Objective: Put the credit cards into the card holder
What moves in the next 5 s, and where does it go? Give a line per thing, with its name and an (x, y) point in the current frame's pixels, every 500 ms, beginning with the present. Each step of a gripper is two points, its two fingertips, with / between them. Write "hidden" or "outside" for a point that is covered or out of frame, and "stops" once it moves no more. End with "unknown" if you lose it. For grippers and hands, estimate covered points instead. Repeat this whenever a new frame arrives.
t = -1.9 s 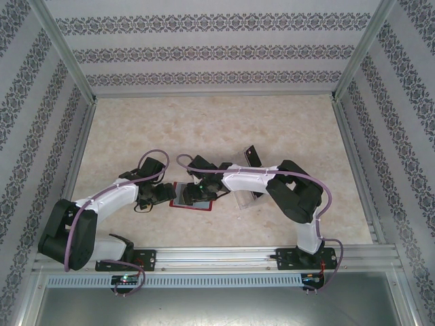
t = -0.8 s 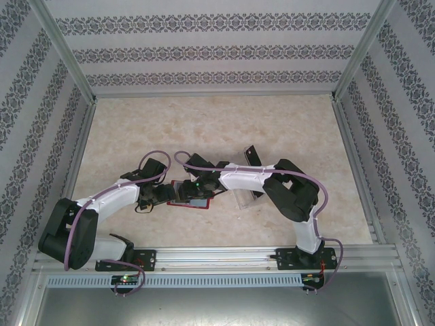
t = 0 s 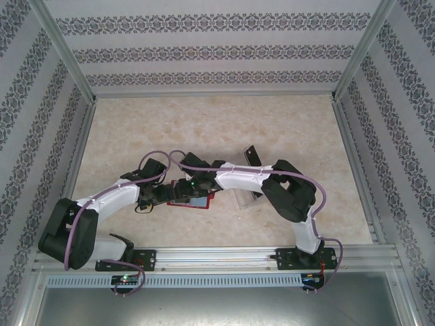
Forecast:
black credit card: (181, 193) (183, 193) (185, 193) (183, 192) (182, 192) (183, 192) (185, 191) (189, 190) stops
robot's left gripper: (152, 204)/(171, 198) (152, 204)/(171, 198) (152, 204)/(171, 198) (152, 204)/(171, 198) (149, 202)/(169, 195) (145, 202)/(165, 195) (146, 202)/(166, 196) (153, 191)/(174, 186) (156, 194)/(176, 190) stops
robot's right gripper: (178, 196)/(186, 195) (184, 199)/(193, 198) (184, 199)/(193, 198) (181, 198)/(190, 198) (181, 199)/(190, 198) (183, 198)/(191, 198) (183, 198)/(192, 197) (189, 196)/(198, 195) stops

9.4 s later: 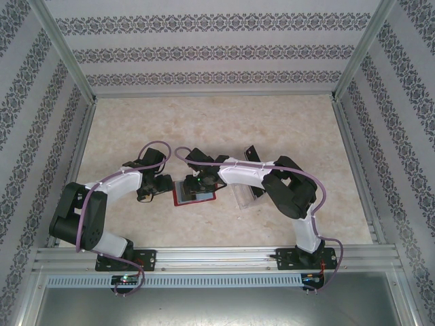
robot's right gripper: (188, 191)/(196, 190) (190, 191)/(193, 191) (186, 192)/(192, 192) (190, 182)/(202, 181) (203, 187)/(216, 184) (206, 188)/(217, 185) (193, 189)/(200, 188) (193, 197)/(197, 197) (190, 198)/(193, 198) stops

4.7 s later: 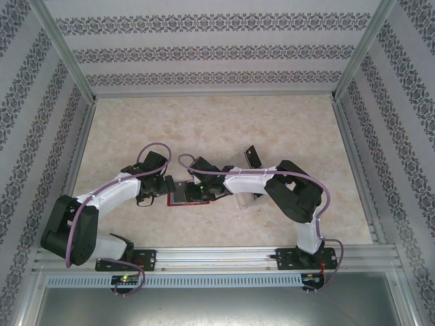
robot's left gripper: (147, 195)/(169, 188) (147, 193)/(169, 187) (146, 196)/(168, 190) (144, 194)/(166, 187) (146, 191)/(168, 184) (147, 192)/(169, 186) (147, 191)/(169, 185) (142, 187)/(164, 180) (142, 189)/(165, 182) (151, 188)/(174, 183) (158, 189)/(182, 187)
robot's right gripper: (188, 199)/(191, 199) (191, 194)/(193, 194) (191, 193)/(192, 193) (183, 196)/(188, 195) (184, 196)/(191, 196) (183, 197)/(190, 197) (178, 197)/(188, 197) (181, 197)/(191, 196) (178, 196)/(189, 195) (194, 191)/(201, 191) (199, 194)/(203, 194)

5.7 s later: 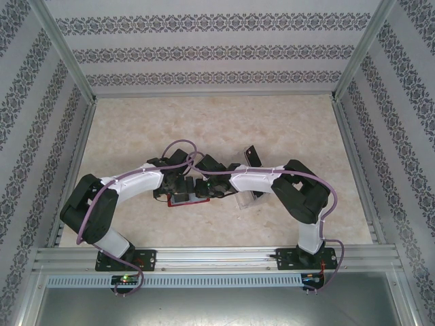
black credit card: (181, 192) (179, 192) (179, 194) (179, 197) (178, 199) stops
robot's left gripper: (164, 192)/(187, 189) (162, 194)/(186, 192) (160, 193)/(184, 190) (161, 195)/(185, 193) (161, 198)/(185, 196) (161, 187)/(184, 182) (155, 199)/(176, 189) (155, 200)/(174, 187) (156, 200)/(175, 187) (159, 202)/(178, 189) (160, 203)/(179, 190)
robot's right gripper: (198, 194)/(201, 194) (199, 194)/(201, 194) (199, 193)/(202, 193) (199, 193)/(201, 193) (199, 193)/(201, 193) (198, 193)/(201, 193) (196, 182)/(209, 181) (197, 187)/(211, 182) (205, 184)/(208, 183) (212, 188)/(213, 188) (210, 189)/(211, 189)

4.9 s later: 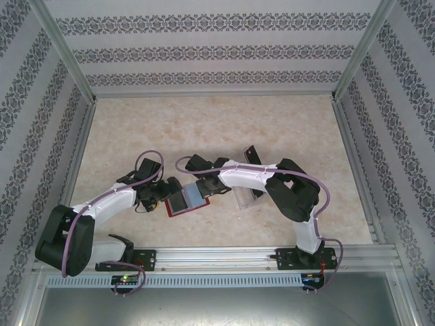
red card holder: (187, 198) (187, 198) (186, 198) (186, 198) (186, 198) (186, 198) (188, 194) (197, 194) (203, 194) stops
robot's left gripper: (160, 203)/(179, 190) (160, 202)/(180, 189) (164, 185)/(184, 173) (161, 192)/(181, 181) (162, 194)/(182, 183) (162, 195)/(182, 185) (172, 187)/(191, 176) (188, 182)/(206, 172) (197, 178)/(215, 167) (198, 173)/(216, 162) (199, 173)/(217, 162)
robot's right gripper: (210, 189)/(211, 189) (210, 189)/(211, 189) (210, 190)/(211, 189) (210, 190)/(211, 190) (210, 190)/(211, 190) (210, 190)/(211, 190) (210, 190)/(211, 190) (212, 191)/(219, 190) (217, 188)/(229, 187) (215, 178)/(227, 177) (203, 190)/(205, 190)

